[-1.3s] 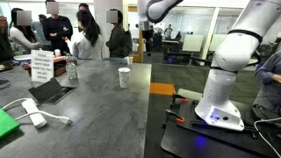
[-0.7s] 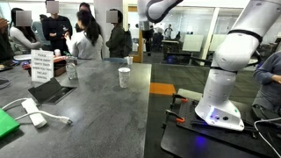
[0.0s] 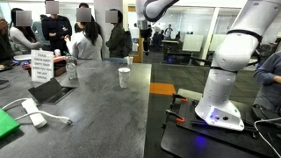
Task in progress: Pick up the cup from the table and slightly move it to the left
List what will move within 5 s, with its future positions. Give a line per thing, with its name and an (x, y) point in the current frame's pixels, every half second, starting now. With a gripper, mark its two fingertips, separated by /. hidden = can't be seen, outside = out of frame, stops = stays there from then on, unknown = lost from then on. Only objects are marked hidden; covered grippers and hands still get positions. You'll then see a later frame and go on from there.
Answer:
white patterned paper cup: (124, 78) (124, 78) (124, 78) (124, 78) (124, 77) (122, 77) (122, 77) (122, 77) (120, 76) (115, 77) (111, 81)
gripper: (148, 50)/(147, 55) (136, 55)/(134, 59) (131, 61)/(130, 63) (132, 66)/(129, 68) (129, 69)/(127, 71) (128, 67)/(126, 69) (126, 67)/(123, 69) (125, 71)/(123, 72) (122, 71)/(122, 72) (115, 70)/(115, 70) (111, 76)/(111, 77)

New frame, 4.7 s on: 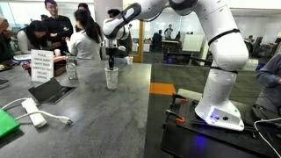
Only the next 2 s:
white patterned paper cup: (112, 78) (111, 84) stops
gripper: (112, 72)/(112, 72) (110, 79)/(111, 79) (110, 78)/(110, 79) (110, 74)/(111, 77) (114, 65)/(116, 68)

